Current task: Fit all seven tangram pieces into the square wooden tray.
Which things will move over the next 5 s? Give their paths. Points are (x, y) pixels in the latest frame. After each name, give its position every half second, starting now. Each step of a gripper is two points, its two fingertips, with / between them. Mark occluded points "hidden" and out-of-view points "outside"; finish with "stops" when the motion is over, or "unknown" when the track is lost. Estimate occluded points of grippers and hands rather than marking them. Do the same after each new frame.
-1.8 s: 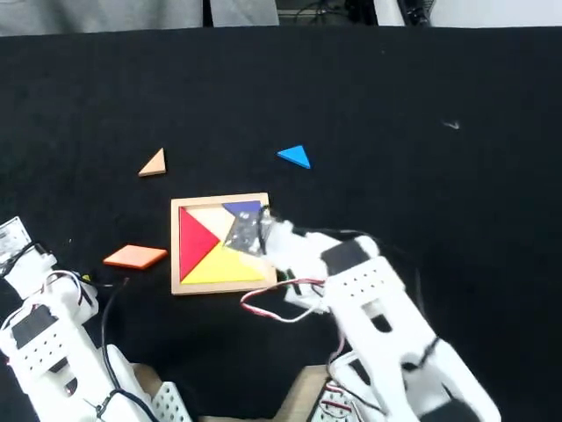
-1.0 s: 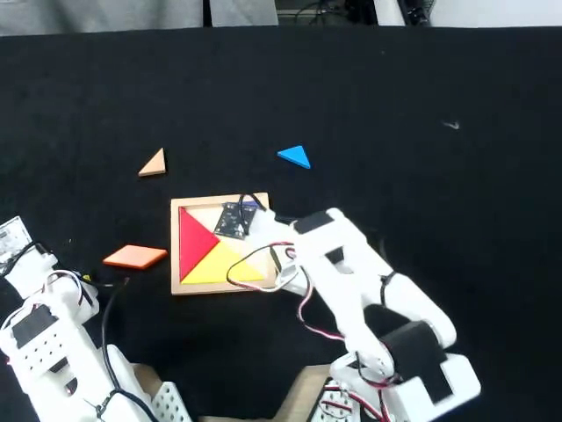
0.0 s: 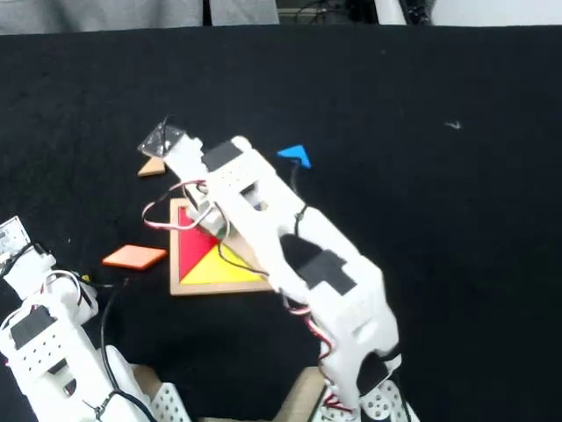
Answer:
left gripper: (77, 287)/(87, 280) (77, 286)/(87, 280) (77, 286)/(87, 280) (77, 287)/(87, 280) (77, 287)/(87, 280) (77, 287)/(87, 280) (98, 278)/(111, 273) (102, 251)/(117, 244) (106, 226)/(125, 211) (139, 218)/(160, 203) (148, 245)/(172, 232)
right gripper: (211, 232)/(231, 213) (211, 230)/(231, 211) (207, 231)/(230, 210) (207, 228)/(232, 206) (212, 216)/(238, 195) (299, 202)/(327, 189) (326, 236)/(354, 226) (337, 241)/(363, 232) stops

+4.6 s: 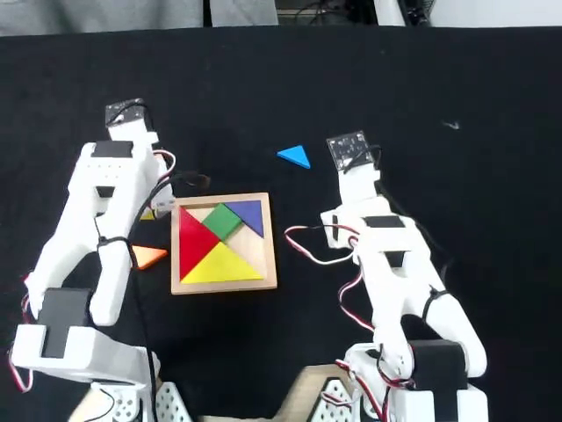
orange parallelogram piece: (135, 257) (135, 257) (97, 290) (93, 292) (93, 292) (93, 292) (101, 284) (108, 275) (162, 247) (215, 244) (255, 251)
left gripper: (147, 217)/(169, 202) (148, 252)/(173, 240) (109, 291)/(131, 263) (47, 285)/(64, 266) (62, 298)/(91, 267) (70, 302)/(109, 272) (81, 288)/(115, 262) (91, 274)/(121, 252) (151, 238)/(184, 222) (202, 242)/(234, 222) (241, 252)/(270, 229)

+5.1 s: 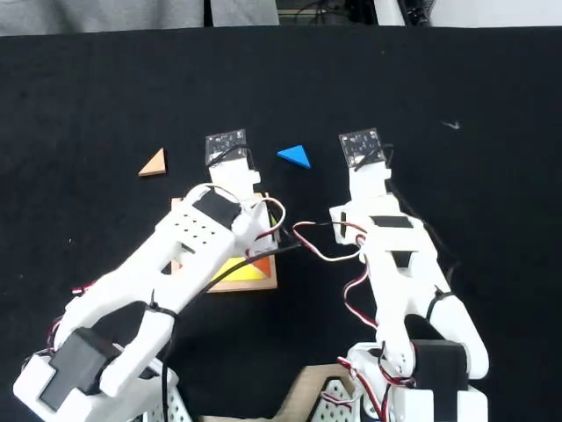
left gripper: (245, 256)/(273, 233) (242, 255)/(271, 234) (239, 254)/(275, 234) (223, 243)/(264, 228) (233, 238)/(272, 222) (227, 233)/(266, 216) (148, 249)/(178, 229) (93, 255)/(122, 241) (94, 264)/(121, 251) (94, 274)/(119, 260) (95, 283)/(118, 270)
right gripper: (344, 237)/(371, 229) (344, 237)/(371, 229) (344, 237)/(371, 229) (344, 237)/(371, 229) (344, 237)/(371, 229) (344, 237)/(371, 229) (341, 234)/(366, 225) (250, 260)/(270, 245) (251, 249)/(269, 236) (251, 239)/(268, 226) (251, 228)/(268, 216)

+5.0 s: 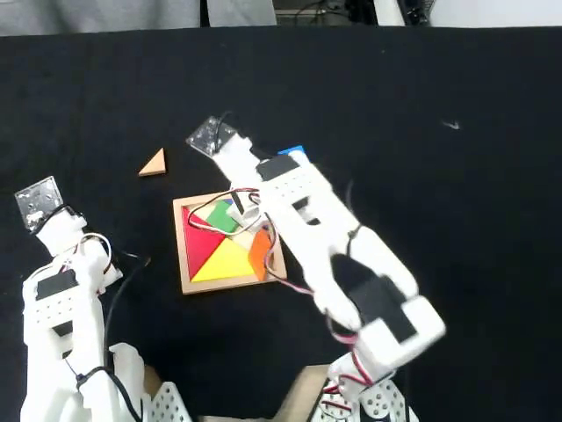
left gripper: (95, 283)/(118, 270) (96, 283)/(119, 270) (96, 283)/(119, 270) (96, 283)/(119, 270) (96, 283)/(119, 270) (96, 283)/(119, 270) (96, 283)/(119, 270) (88, 256)/(111, 240) (130, 185)/(157, 175) (141, 171)/(172, 164) (145, 166)/(176, 164)
right gripper: (251, 228)/(268, 216) (254, 275)/(269, 262) (259, 276)/(274, 264) (267, 258)/(283, 246) (276, 244)/(292, 233) (285, 230)/(301, 219) (302, 216)/(319, 207) (315, 223)/(333, 215) stops

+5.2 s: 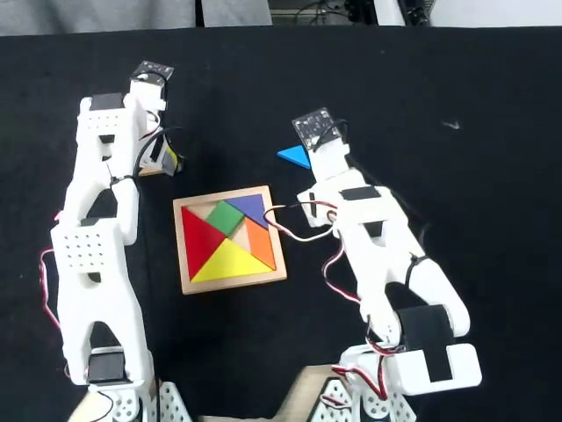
small tan triangle piece: (155, 164) (157, 160) (159, 156) (160, 155) (160, 155) (163, 154) (169, 154) hidden (180, 156) stops
left gripper: (146, 164)/(177, 164) (151, 158)/(177, 158) (155, 152)/(177, 152) (146, 146)/(176, 143) (146, 152)/(177, 148) (155, 152)/(183, 147) (163, 151)/(187, 146) (174, 157)/(189, 154) (176, 140)/(198, 136) (172, 145)/(199, 144) (172, 154)/(195, 154)

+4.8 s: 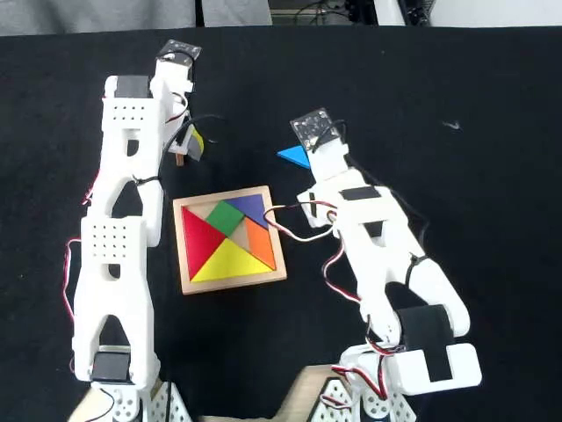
small tan triangle piece: (180, 156) hidden hidden hidden hidden hidden hidden (240, 237) stops
left gripper: (170, 150)/(199, 151) (176, 160)/(188, 157) (195, 153)/(207, 151) (215, 146)/(227, 144) (219, 177)/(233, 173) (217, 222)/(230, 218) (225, 241)/(238, 238) (228, 243)/(241, 240) stops
right gripper: (315, 223)/(333, 215) (315, 223)/(333, 215) (323, 221)/(340, 213) (330, 219)/(348, 211) (335, 216)/(353, 210) stops

